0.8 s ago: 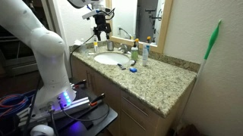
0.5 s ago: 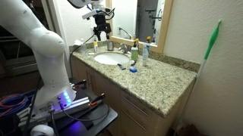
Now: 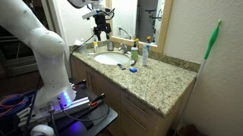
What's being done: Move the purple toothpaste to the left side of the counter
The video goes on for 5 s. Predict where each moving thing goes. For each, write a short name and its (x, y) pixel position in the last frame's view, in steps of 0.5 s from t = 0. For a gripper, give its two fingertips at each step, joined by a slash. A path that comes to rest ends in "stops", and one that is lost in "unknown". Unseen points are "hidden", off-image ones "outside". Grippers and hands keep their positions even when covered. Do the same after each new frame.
small purple toothpaste tube: (132, 63) (132, 63) (132, 63) (132, 63) (132, 63) (132, 63) (132, 63) (132, 63) (132, 62) (132, 61) (130, 54)
gripper: (108, 39)/(100, 41) (110, 39)/(102, 41) (122, 45)/(114, 47) (124, 44)/(116, 47) (133, 54)/(125, 56) (134, 56)/(125, 58) (136, 61)/(128, 62) (135, 63)/(131, 63) (135, 63)/(131, 64) (135, 67)/(131, 68) (135, 55)/(131, 56)

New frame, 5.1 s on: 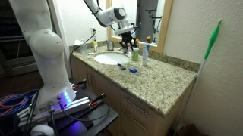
small purple toothpaste tube: (129, 49) (124, 44) (107, 42) (103, 44) (103, 46) (103, 48) stops
gripper: (133, 51)/(129, 52) (126, 44)/(122, 45) (110, 43)/(106, 44) (107, 44)/(104, 45) (99, 49)/(96, 49) (102, 51)/(99, 51) (105, 50)/(103, 49) (104, 50)/(102, 49) (106, 50)/(104, 49) (106, 50)/(102, 48) (106, 45)/(100, 44)

